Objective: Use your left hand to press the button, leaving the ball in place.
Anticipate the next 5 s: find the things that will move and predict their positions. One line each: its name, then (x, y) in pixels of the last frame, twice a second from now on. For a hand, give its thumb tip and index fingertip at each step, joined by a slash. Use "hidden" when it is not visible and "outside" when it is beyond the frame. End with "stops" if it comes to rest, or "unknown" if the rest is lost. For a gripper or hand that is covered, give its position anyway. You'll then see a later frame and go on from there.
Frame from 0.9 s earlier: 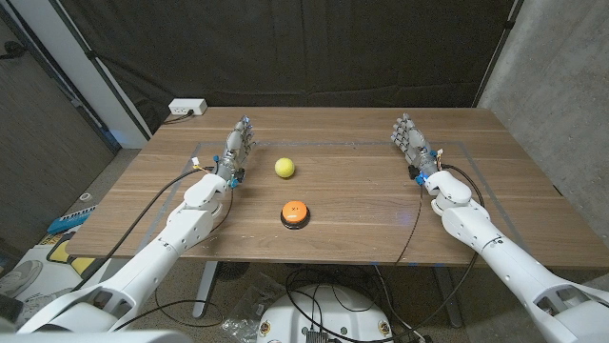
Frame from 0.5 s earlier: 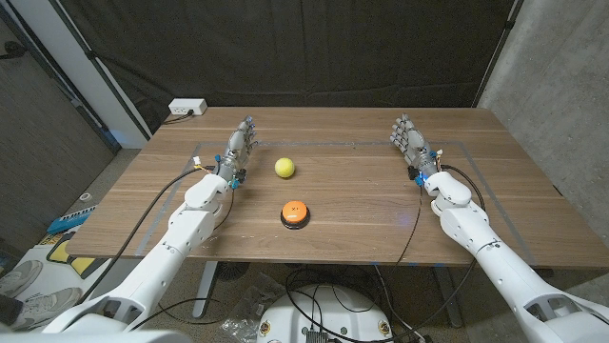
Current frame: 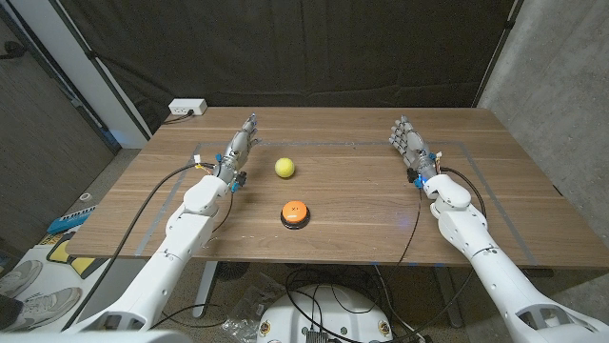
left robot hand: (260, 140)/(254, 114) (261, 131)/(261, 109) (276, 127)/(273, 110) (292, 140)/(291, 118) (305, 154)/(308, 128) (314, 170)/(321, 144) (319, 184)/(328, 159) (321, 196)/(332, 172) (324, 206)/(336, 184) (328, 214)/(338, 192) (330, 221)/(341, 199)
right robot hand: (391, 139)/(403, 117) (390, 141)/(402, 118) (389, 142)/(402, 120) (390, 143)/(402, 121) (390, 144)/(402, 123) (390, 146)/(401, 124) (389, 147)/(401, 126) (389, 149)/(401, 127) stops

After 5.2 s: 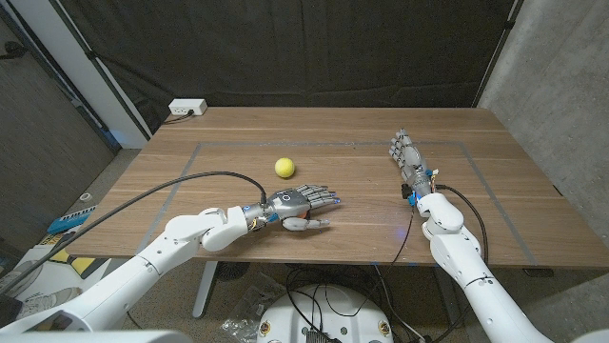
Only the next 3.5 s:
left robot hand: (330, 223)/(341, 200) (330, 225)/(341, 202) (331, 225)/(340, 200) (332, 222)/(340, 197) (331, 218)/(340, 194) (331, 214)/(339, 191) (325, 200)/(330, 179) (325, 178)/(330, 153)

